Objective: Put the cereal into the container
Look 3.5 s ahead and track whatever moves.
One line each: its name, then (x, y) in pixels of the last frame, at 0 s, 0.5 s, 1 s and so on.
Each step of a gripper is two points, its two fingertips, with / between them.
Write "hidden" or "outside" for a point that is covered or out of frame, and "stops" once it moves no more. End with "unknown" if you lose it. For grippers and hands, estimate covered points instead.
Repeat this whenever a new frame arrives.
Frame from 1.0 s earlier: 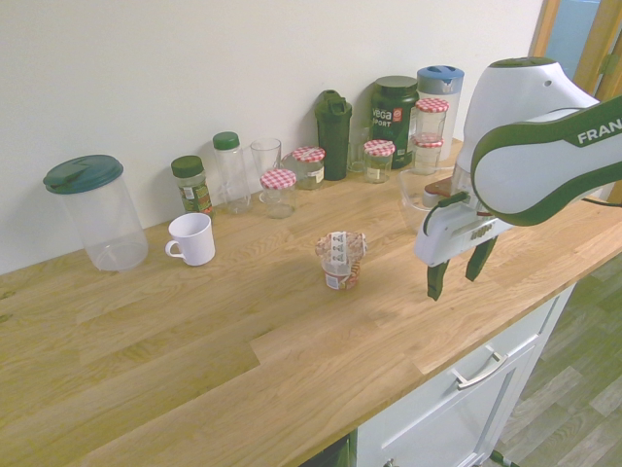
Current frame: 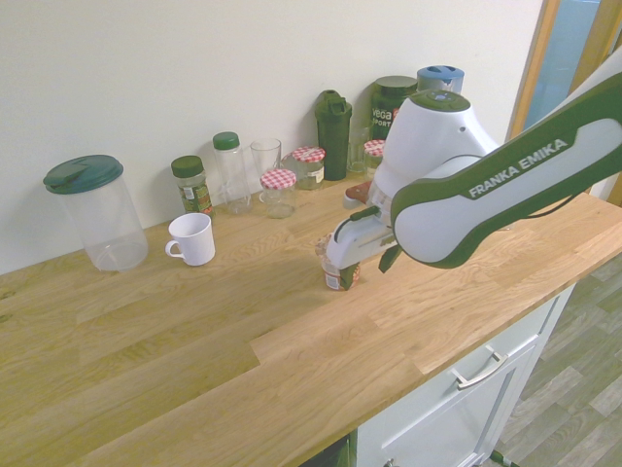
cereal cup: (341, 260) (337, 258) (334, 255) (341, 235) (370, 179) (434, 168) (456, 177) (455, 192)
robot gripper: (346, 289)/(383, 271) (334, 282)/(370, 264) (322, 274)/(357, 257) (324, 250)/(358, 234) (353, 192)/(387, 180) (416, 179)/(449, 171) (439, 188)/(470, 181) (438, 204)/(469, 196)

